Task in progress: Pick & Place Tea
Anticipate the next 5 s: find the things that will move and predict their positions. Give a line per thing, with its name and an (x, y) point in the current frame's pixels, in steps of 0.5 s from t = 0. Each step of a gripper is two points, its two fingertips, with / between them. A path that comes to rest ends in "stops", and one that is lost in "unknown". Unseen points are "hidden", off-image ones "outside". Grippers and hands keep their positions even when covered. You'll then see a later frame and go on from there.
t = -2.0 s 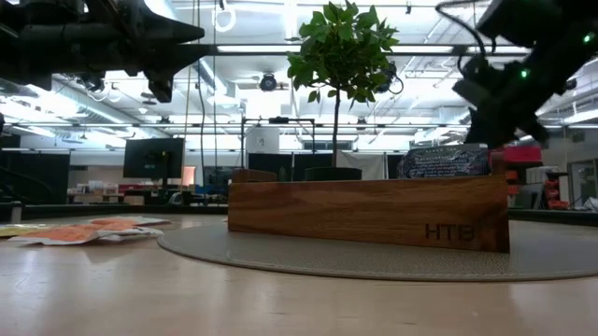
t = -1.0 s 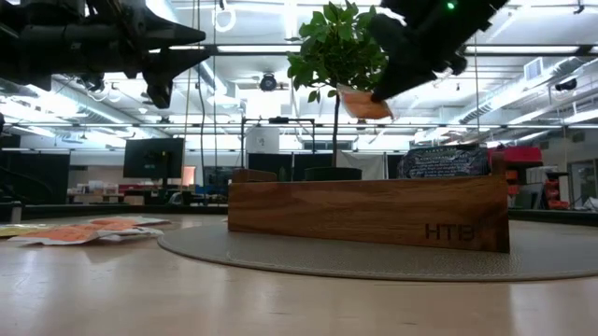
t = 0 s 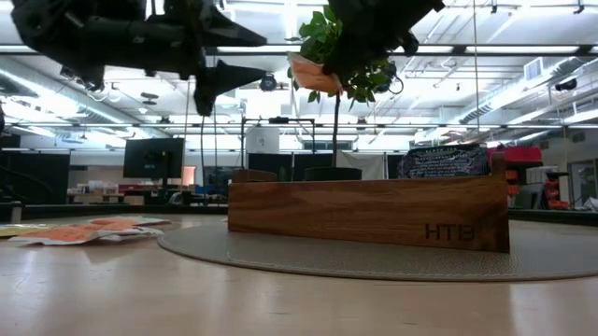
orange tea bag: (315, 74) (314, 75) (312, 84) (308, 94) (306, 90) (305, 87) (306, 86) (306, 86) (325, 95) (344, 105) (363, 114)
robot's left gripper: (267, 74)/(267, 44) (294, 75)/(298, 47) (297, 72)/(297, 70) (295, 78)/(295, 77) (290, 74)/(290, 74) (291, 72)/(291, 72) (292, 70)/(292, 69) (292, 69)/(292, 69) (290, 80)/(288, 72) (267, 82)/(264, 65) (247, 85)/(242, 67)
robot's right gripper: (326, 71)/(326, 71) (323, 70)/(323, 70) (324, 73)/(324, 73) (335, 62)/(342, 65) (323, 47)/(330, 66) (311, 35)/(315, 61) (307, 50)/(311, 71) (308, 60)/(309, 61) (324, 60)/(324, 60) (350, 57)/(350, 57) (364, 87)/(364, 87)

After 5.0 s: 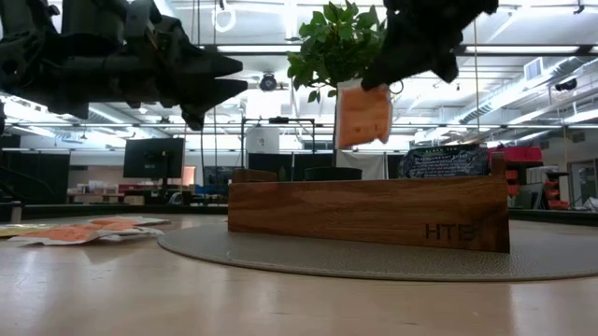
orange tea bag: (363, 114) (363, 138) (362, 161) (362, 180) stops
robot's left gripper: (247, 85)/(242, 67) (234, 75)/(228, 58) (230, 73)/(224, 56) (230, 80)/(224, 64) (227, 98)/(221, 83) (207, 148)/(205, 133) (185, 168)/(189, 157) (157, 194)/(166, 187) (142, 204)/(150, 198) (131, 220)/(140, 217) (141, 222)/(143, 221)
robot's right gripper: (364, 87)/(364, 87) (365, 107)/(365, 107) (361, 143)/(361, 143) (362, 157)/(363, 158) (354, 142)/(363, 146) (354, 114)/(369, 120) (360, 120)/(373, 123) stops

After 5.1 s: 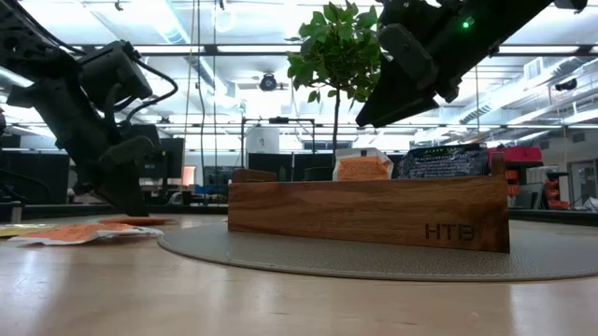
white and orange tea bag: (136, 220) (150, 217) (164, 214) (184, 204) (192, 197) (195, 193) (198, 191) (198, 190) (205, 183) (241, 152) (294, 121)
robot's left gripper: (143, 220)/(144, 220) (160, 208)/(160, 208) (171, 198)/(172, 198) (187, 182)/(187, 182) (197, 168)/(197, 168) (199, 165)/(199, 165) (202, 159)/(202, 159) (203, 157)/(203, 157) (204, 155)/(204, 155) (207, 154)/(210, 146) (207, 154)/(212, 145)
robot's right gripper: (358, 122)/(373, 124) (358, 122)/(373, 124) (357, 122)/(372, 124) (312, 95)/(323, 106) (287, 100)/(296, 115) (245, 125)/(258, 139) (225, 148)/(238, 161) (217, 167)/(231, 175) (224, 169)/(225, 170) (254, 129)/(254, 129) (310, 84)/(310, 84)

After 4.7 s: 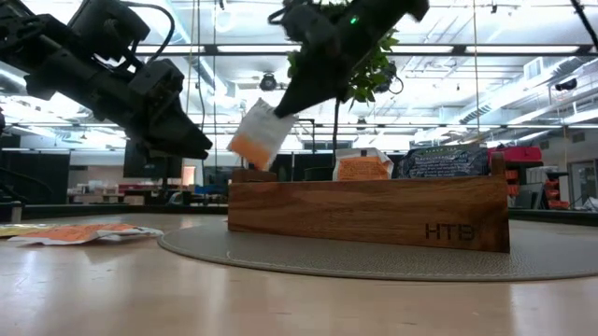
white and orange tea bag: (262, 134) (316, 112) (337, 85) (352, 114) (361, 138) (363, 168) (354, 179) (357, 189) (363, 195) stops
robot's right gripper: (279, 113)/(279, 113) (333, 91)/(333, 91) (353, 67)/(353, 67) (365, 94)/(365, 94) (374, 115)/(374, 115) (373, 148)/(373, 148) (363, 150)/(363, 150) (365, 161)/(366, 161) (352, 108)/(359, 111) (352, 103)/(362, 101) (357, 26)/(358, 47)

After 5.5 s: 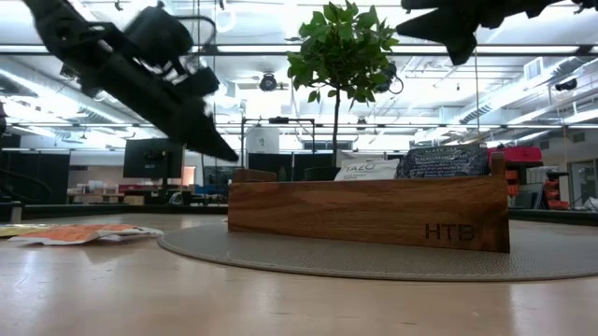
white and orange tea bag: hidden hidden hidden hidden hidden hidden hidden (268, 172) (277, 131) (283, 106) (292, 92)
robot's left gripper: (234, 160)/(238, 160) (248, 198)/(249, 203) (252, 199)/(250, 205) (256, 213)/(255, 220) (254, 221)/(254, 223) (253, 214)/(253, 214) (257, 191)/(257, 191) (265, 146)/(265, 146) (271, 96)/(271, 96) (274, 66)/(274, 66) (274, 67)/(274, 67)
robot's right gripper: (402, 6)/(397, 30) (407, 13)/(403, 37) (407, 22)/(404, 44) (408, 28)/(405, 49) (407, 31)/(405, 52) (407, 31)/(405, 52) (408, 34)/(406, 54) (395, 72)/(396, 84) (365, 74)/(366, 81) (317, 62)/(319, 68) (300, 71)/(301, 76)

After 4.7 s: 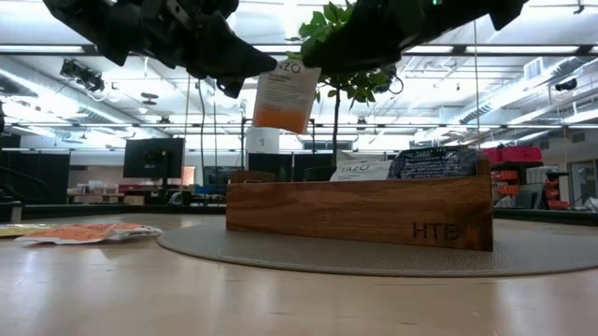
white and orange tea bag: (286, 95) (296, 90) (305, 85) (323, 87) (346, 93) (347, 128) (349, 174) (351, 186) (352, 192) (351, 199) (351, 199)
robot's left gripper: (274, 66)/(274, 65) (274, 66)/(274, 66) (276, 79)/(274, 73) (268, 114)/(265, 107) (260, 110)/(257, 106) (247, 104)/(245, 100) (247, 105)/(245, 101) (247, 105)/(245, 101) (240, 114)/(238, 109) (241, 76)/(233, 63) (205, 80)/(194, 61)
robot's right gripper: (304, 64)/(305, 71) (301, 74)/(301, 75) (312, 66)/(312, 67) (342, 52)/(342, 52) (366, 58)/(366, 58) (360, 101)/(360, 101) (363, 146)/(363, 146) (359, 152)/(362, 154) (358, 100)/(367, 111) (387, 94)/(393, 99) (439, 5)/(426, 28)

